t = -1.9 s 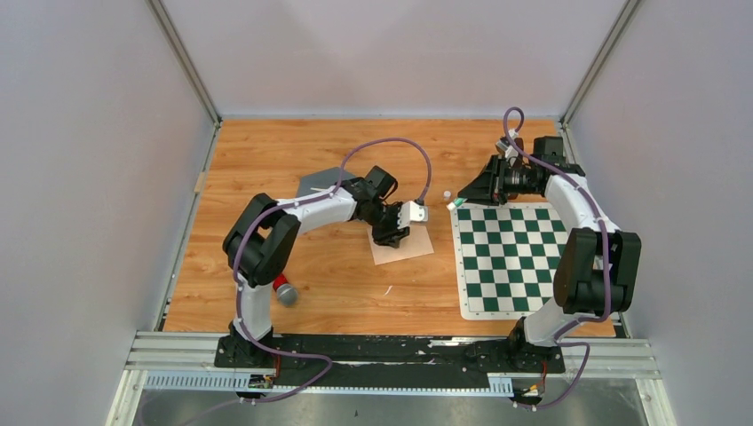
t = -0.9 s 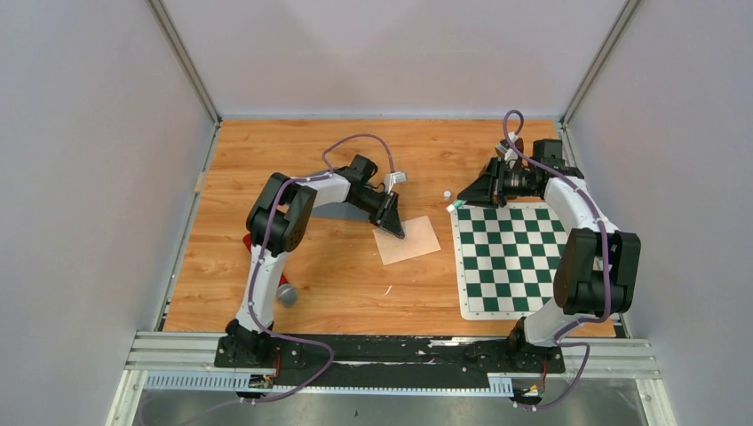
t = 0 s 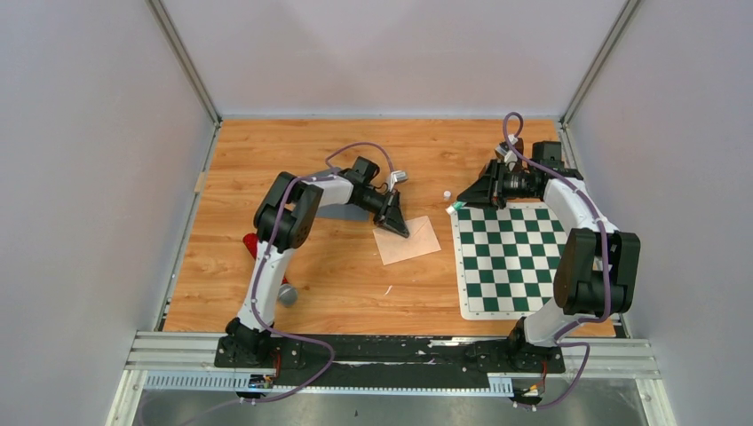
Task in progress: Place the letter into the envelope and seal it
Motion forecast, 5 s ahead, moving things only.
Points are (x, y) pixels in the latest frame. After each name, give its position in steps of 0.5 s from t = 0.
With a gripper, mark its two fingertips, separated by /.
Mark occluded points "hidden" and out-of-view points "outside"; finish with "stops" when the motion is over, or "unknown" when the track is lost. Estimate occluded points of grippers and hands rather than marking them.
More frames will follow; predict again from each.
grey envelope: (333, 195) (333, 195) (333, 195) (333, 195) (333, 195) (333, 195) (328, 208) (326, 212) (326, 212) (326, 212) (329, 220)
green and white glue stick: (456, 206) (456, 206) (456, 206) (456, 205) (456, 196) (455, 189) (456, 190) (459, 193) (460, 195) (460, 196) (446, 196)
robot's left gripper: (409, 235)/(409, 235) (410, 241)/(410, 241) (410, 241)/(410, 241) (409, 240)/(410, 240) (401, 196)/(405, 199) (340, 151)/(346, 167) (335, 167)/(339, 180) (324, 165)/(330, 177) (320, 174)/(325, 180) (325, 180)/(328, 184) (328, 195)/(328, 195)
robot's right gripper: (457, 198)/(459, 201) (457, 198)/(459, 201) (457, 198)/(459, 201) (457, 199)/(459, 202) (459, 186)/(461, 189) (460, 180)/(462, 182) (461, 181)/(463, 184) (461, 184)/(463, 187) stops

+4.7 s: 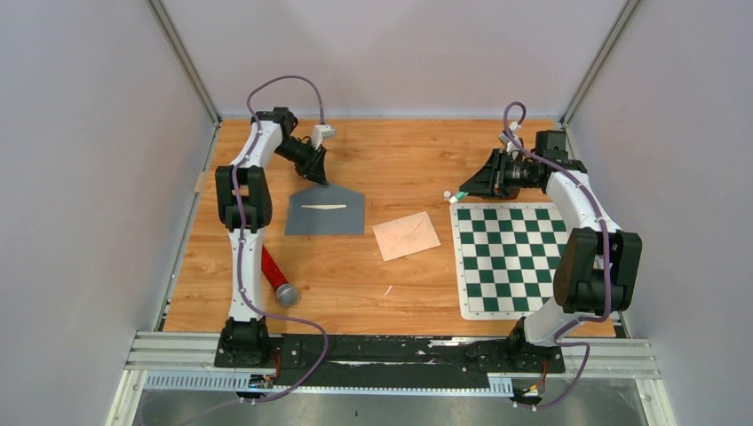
grey envelope: (326, 212) (330, 224) (335, 237) (335, 243) (334, 249) stops
green and white glue stick: (460, 197) (440, 195) (419, 194) (385, 208) (349, 225) (334, 232) (336, 238) (335, 242) stops
robot's left gripper: (326, 183)/(328, 185) (325, 199)/(325, 199) (311, 210)/(311, 210) (309, 237)/(309, 237) (306, 237)/(308, 235) (305, 236)/(308, 234) (309, 237)/(309, 237) (311, 239)/(311, 239) (310, 240)/(310, 240) (309, 240)/(309, 240) (299, 216)/(301, 215)
robot's right gripper: (460, 188)/(463, 191) (459, 186)/(462, 188) (416, 187)/(420, 183) (378, 215)/(381, 209) (344, 232)/(346, 226) (331, 231)/(333, 225) (330, 240)/(332, 234) (331, 244)/(332, 238) (336, 245)/(337, 239) stops

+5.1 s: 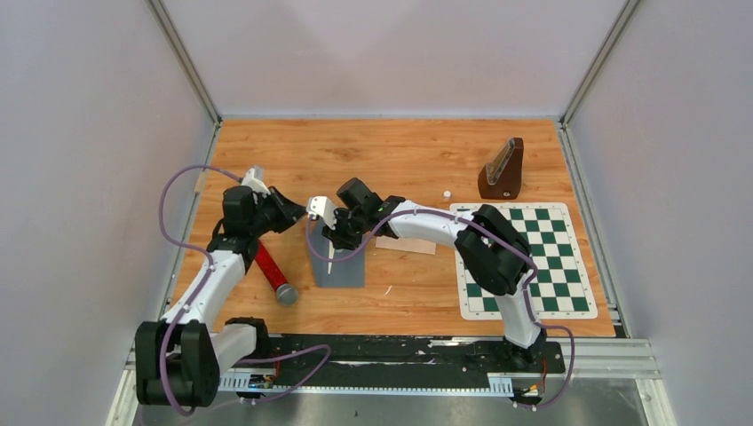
robot's left gripper: (306, 209)/(306, 209) (324, 220)/(324, 220) (329, 221)/(329, 221) stops

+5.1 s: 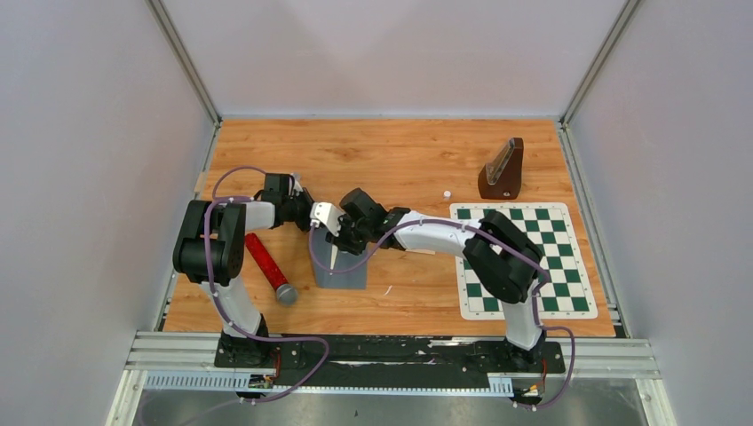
green and white glue stick: (335, 248) (337, 246) (336, 253) (336, 239) (335, 255) (336, 239) (339, 254) (360, 238) (373, 227) stops
robot's left gripper: (333, 222)/(333, 222) (333, 222)/(333, 222) (334, 222)/(334, 222) (334, 222)/(334, 222) (334, 222)/(334, 222) (334, 221)/(334, 221) (334, 221)/(334, 221) (334, 213)/(338, 210) (306, 205)/(308, 204) (303, 245)/(303, 245) (314, 245)/(314, 245)
robot's right gripper: (342, 248)/(344, 242) (344, 247)/(346, 241) (343, 258)/(345, 252) (347, 241)/(349, 234) (347, 260)/(349, 253) (347, 239)/(349, 233) (346, 264)/(348, 257) (356, 244)/(359, 238) (374, 215)/(378, 212) (363, 222)/(366, 222) (366, 215)/(368, 216)

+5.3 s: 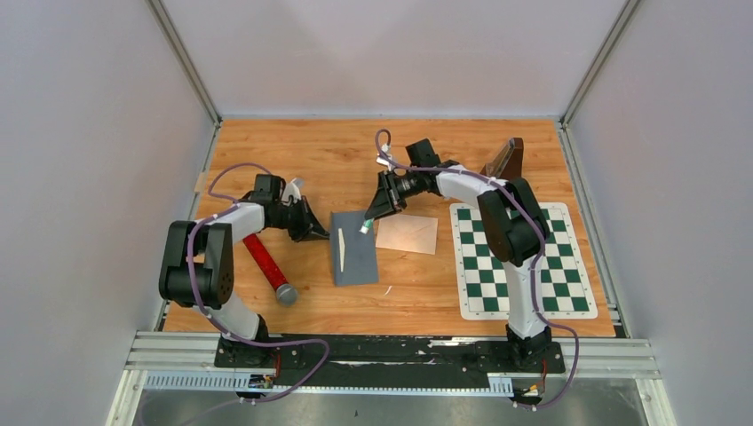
green and white glue stick: (368, 224) (371, 201) (371, 180) (368, 178) (368, 181) (372, 178) (376, 180) (375, 186) (373, 187) stops
robot's left gripper: (329, 236)/(329, 236) (328, 212)/(333, 211) (350, 160)/(360, 175) (364, 160)/(373, 175) (365, 175)/(373, 189) (374, 182)/(376, 186) (373, 191)/(374, 195) (371, 197)/(372, 201) (371, 196)/(371, 200) (373, 191)/(374, 197) (376, 189)/(377, 196)
robot's right gripper: (366, 217)/(368, 218) (373, 200)/(376, 200) (371, 168)/(373, 168) (364, 177)/(366, 177) (367, 175)/(368, 174) (368, 173)/(370, 172) (395, 158)/(401, 151) (388, 172)/(391, 160) (377, 183)/(379, 176) (377, 181)/(378, 179) (374, 183)/(375, 181)

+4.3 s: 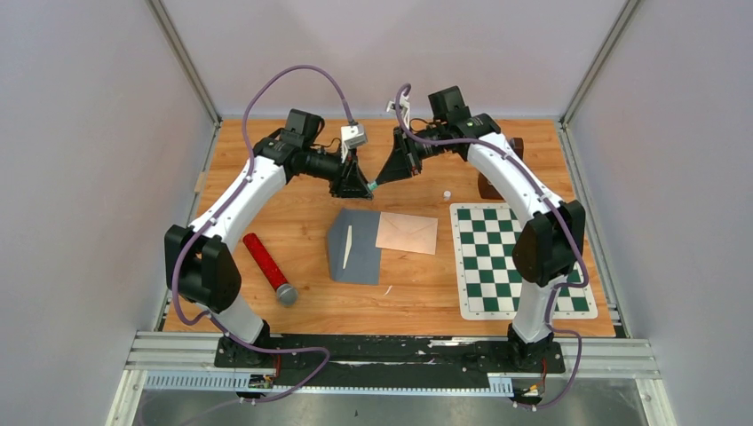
green and white glue stick: (372, 186) (369, 187) (366, 189) (322, 192) (304, 232) (322, 232) (334, 233) (346, 234) (354, 235) stops
robot's left gripper: (373, 192)/(373, 196) (376, 187)/(377, 195) (377, 192)/(377, 195) (328, 194)/(332, 194) (307, 236)/(311, 235) (328, 236)/(331, 234) (355, 239)/(358, 239) (358, 240)/(361, 239) stops
robot's right gripper: (377, 181)/(377, 179) (375, 183)/(376, 181) (374, 183)/(375, 181) (389, 195)/(392, 193) (372, 235)/(372, 235) (369, 232)/(370, 232) (369, 231)/(370, 232) (369, 230)/(370, 230) (369, 223)/(369, 224) (369, 229)/(369, 230) (360, 245)/(361, 246)

